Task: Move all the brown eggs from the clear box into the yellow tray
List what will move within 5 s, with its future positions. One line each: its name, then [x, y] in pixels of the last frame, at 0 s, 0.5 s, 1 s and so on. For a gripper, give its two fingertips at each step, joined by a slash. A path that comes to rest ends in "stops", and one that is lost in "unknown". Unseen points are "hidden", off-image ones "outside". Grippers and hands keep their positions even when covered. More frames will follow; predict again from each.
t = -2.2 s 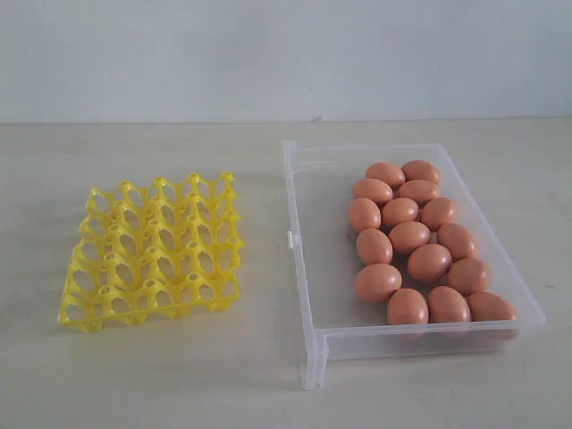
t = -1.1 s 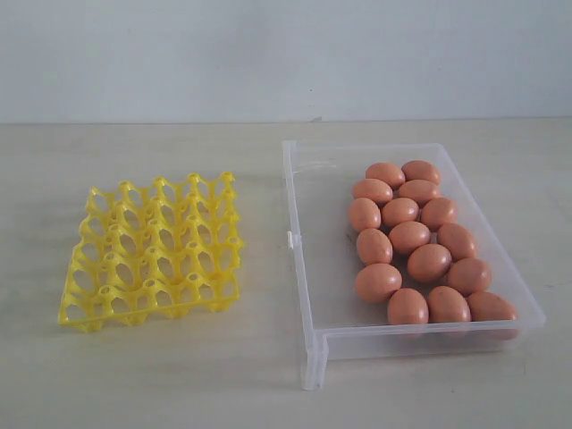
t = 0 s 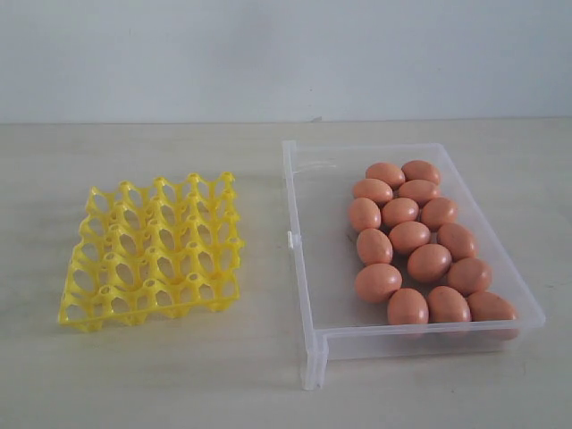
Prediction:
brown egg: [364, 215] [364, 215] [364, 215] [364, 215] [364, 215] [364, 215] [364, 215] [363, 211] [359, 187] [356, 164] hidden
brown egg: [372, 192] [372, 192] [372, 192] [372, 192] [372, 192] [372, 192] [372, 192] [370, 191] [358, 185] [347, 179] [354, 192]
robot's right gripper: outside outside outside outside [412, 110]/[412, 110] [353, 175]/[394, 166] [343, 208]/[376, 200] [342, 214]/[375, 208] [341, 219]/[369, 214] [331, 162]/[360, 157] [156, 116]/[184, 105]

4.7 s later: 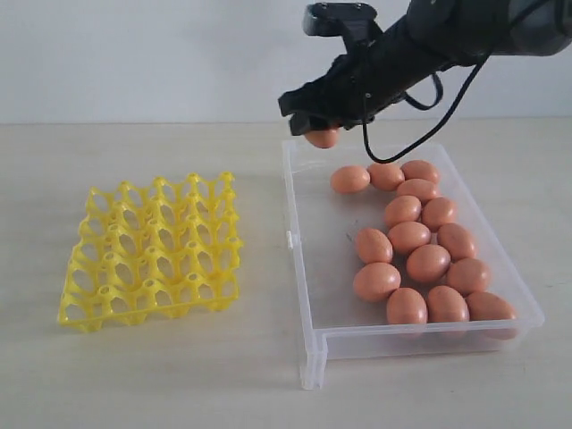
brown egg: [322, 134] hidden [88, 167] hidden hidden [89, 159] hidden [110, 114] [107, 126] [102, 145] [98, 164]
brown egg: [349, 180] [357, 200] [363, 219] stops
robot's right gripper: [294, 128]/[321, 123] [91, 128]/[121, 108] [73, 181]/[96, 154] [125, 80]/[157, 64] outside [12, 198]/[41, 162] [34, 145]/[62, 112] [87, 95]/[126, 81] [68, 158]/[94, 134] [68, 157]/[94, 141] [78, 164]/[105, 152]

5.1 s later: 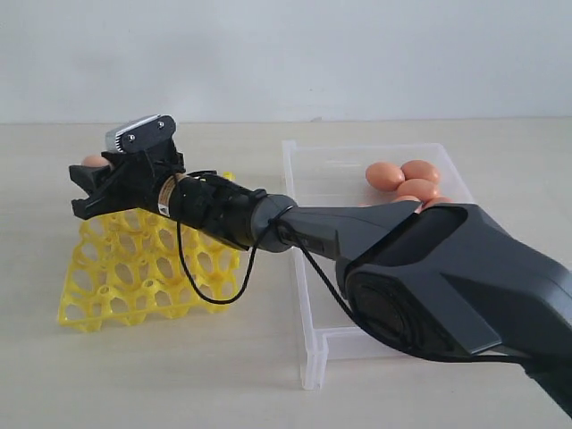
brown egg: [97, 168] [90, 173] [94, 172] hidden hidden hidden [101, 195] stops
robot's right gripper: [77, 168]/[104, 156] [69, 176]/[96, 162] [70, 173]/[98, 160] [82, 173]/[109, 161] [76, 176]/[113, 160] [61, 144]/[99, 123] [89, 102]/[100, 96] [112, 171]/[113, 170] [130, 197]/[130, 197] [150, 235]/[150, 235] [219, 212]/[219, 211]

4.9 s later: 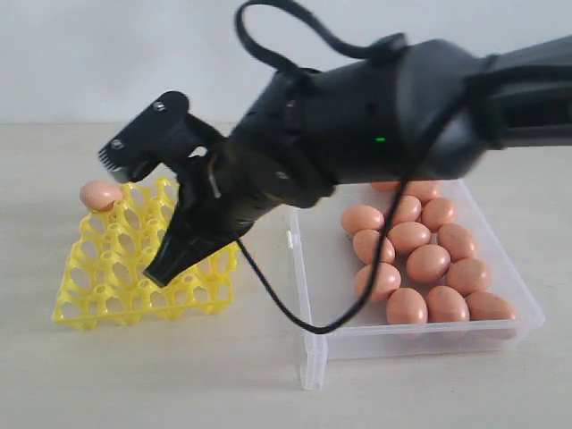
brown egg: [363, 220] [363, 220] [363, 220] [363, 220] [364, 221] [359, 214] [348, 202] [300, 174] hidden hidden hidden
robot's right gripper: [194, 222]/[194, 222] [344, 157]/[345, 157] [468, 151]/[473, 149] [372, 154]/[399, 134] [363, 215]/[378, 189] [350, 242]/[361, 215] [341, 225]/[354, 203] [278, 158]/[298, 141] [194, 161]/[213, 140] [64, 171]/[95, 157] [206, 218]/[232, 195]

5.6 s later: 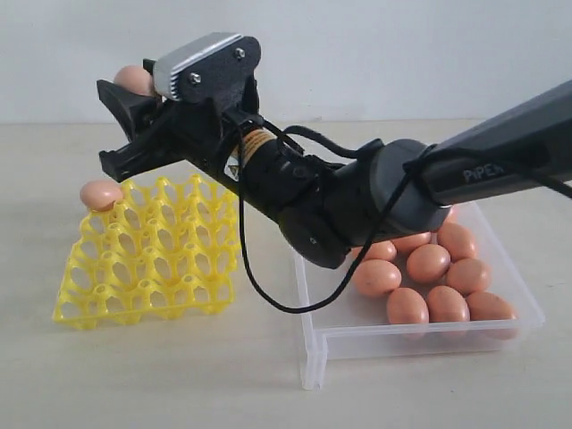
brown egg: [136, 84] [133, 123] [128, 146] [129, 157] [130, 169] [131, 175] [131, 175] [131, 176] [130, 177] [132, 179] [137, 187]
robot's right gripper: [107, 90]/[145, 72] [107, 128]/[135, 109] [107, 147]/[133, 132] [113, 158]/[139, 144] [114, 168]/[139, 155] [111, 177]/[136, 163] [112, 177]/[137, 164] [111, 178]/[137, 164] [110, 180]/[136, 165] [110, 179]/[136, 165] [102, 186]/[150, 161]

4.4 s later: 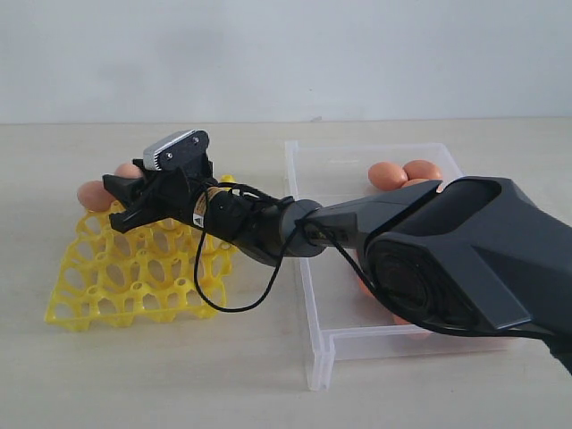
brown egg: [130, 177] [136, 185] stops
robot's right gripper: [110, 179]/[136, 165] [101, 185]/[148, 161] [95, 169]/[144, 144] [45, 123]/[74, 109] [37, 175]/[37, 175] [172, 236]/[172, 236] [324, 193]/[324, 193] [372, 127]/[372, 127] [328, 133]/[328, 133] outside [405, 163]/[405, 163]

